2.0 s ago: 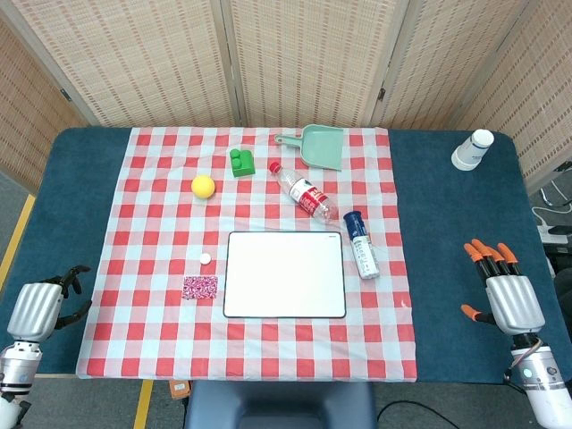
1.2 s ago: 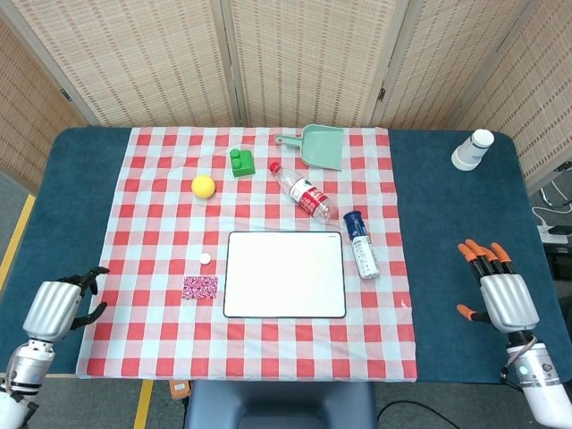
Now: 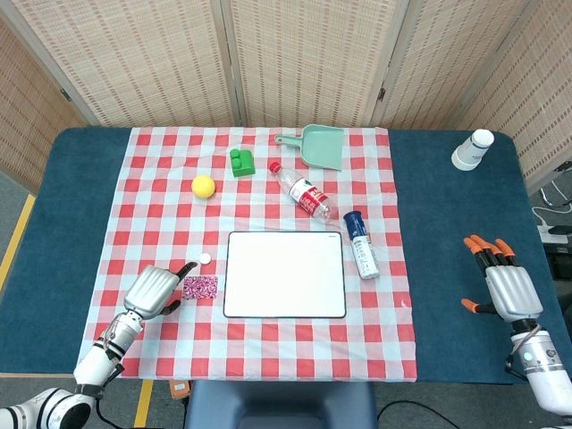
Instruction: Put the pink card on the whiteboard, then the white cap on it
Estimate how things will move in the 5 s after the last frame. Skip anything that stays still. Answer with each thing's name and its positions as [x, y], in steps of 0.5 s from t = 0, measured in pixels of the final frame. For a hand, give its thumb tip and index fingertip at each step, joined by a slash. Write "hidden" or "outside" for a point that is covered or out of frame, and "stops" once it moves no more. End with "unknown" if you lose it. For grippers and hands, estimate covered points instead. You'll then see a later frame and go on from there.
left robot hand: [179, 302]/[196, 264] [178, 298]/[189, 263] [181, 303]/[188, 271] [184, 300]/[188, 269] [190, 302]/[193, 272] [196, 304]/[199, 274] stops

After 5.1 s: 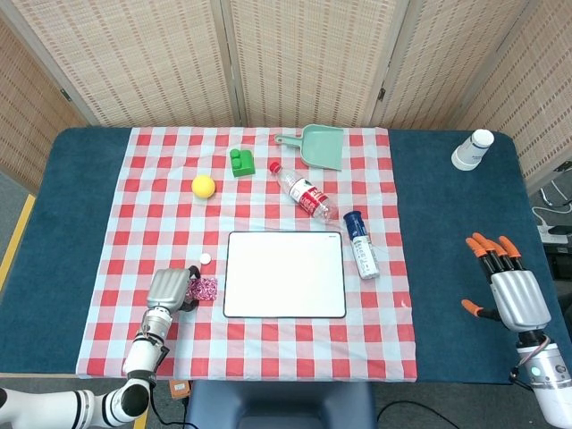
pink patterned card: [200, 289] [216, 283] [250, 280] [265, 272] [276, 273] stops
left robot hand: [197, 302]/[198, 276] [210, 297]/[213, 271] [243, 291]/[248, 266] [260, 284]/[263, 260] [269, 283]/[273, 256] [250, 278]/[254, 249] [203, 268]/[208, 244] [205, 268]/[210, 246] stops

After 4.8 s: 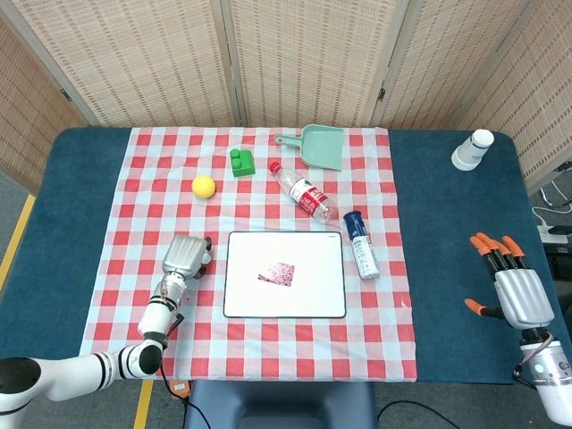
small white cap: [206, 258] [206, 258] [206, 258] [206, 258] [208, 257] [237, 261] [268, 271] [277, 273] stops
left robot hand: [205, 268]/[209, 249] [205, 268]/[209, 250] [205, 267]/[208, 250] [206, 266]/[207, 250] [207, 264]/[208, 249] [235, 268]/[238, 253] [266, 278]/[270, 263] [274, 281]/[278, 265] [276, 279]/[282, 262] [275, 279]/[281, 258] [265, 270]/[270, 250]
right robot hand: [466, 300]/[472, 238] [467, 300]/[473, 237] [467, 300]/[473, 237] [467, 299]/[472, 236] [467, 298]/[472, 236] [469, 298]/[475, 236] [474, 298]/[484, 235] stops

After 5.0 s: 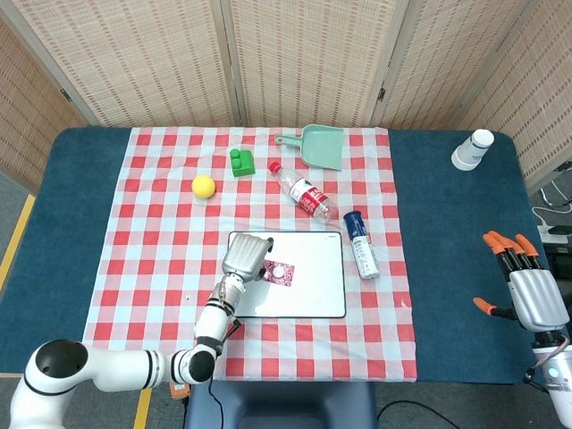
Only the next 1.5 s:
left robot hand: [265, 270]/[270, 250] [191, 253]/[192, 239] [126, 289]/[115, 239] [93, 307]/[83, 253]
right robot hand: [475, 299]/[484, 235] [468, 303]/[475, 240] [467, 304]/[474, 240] [477, 298]/[490, 235]

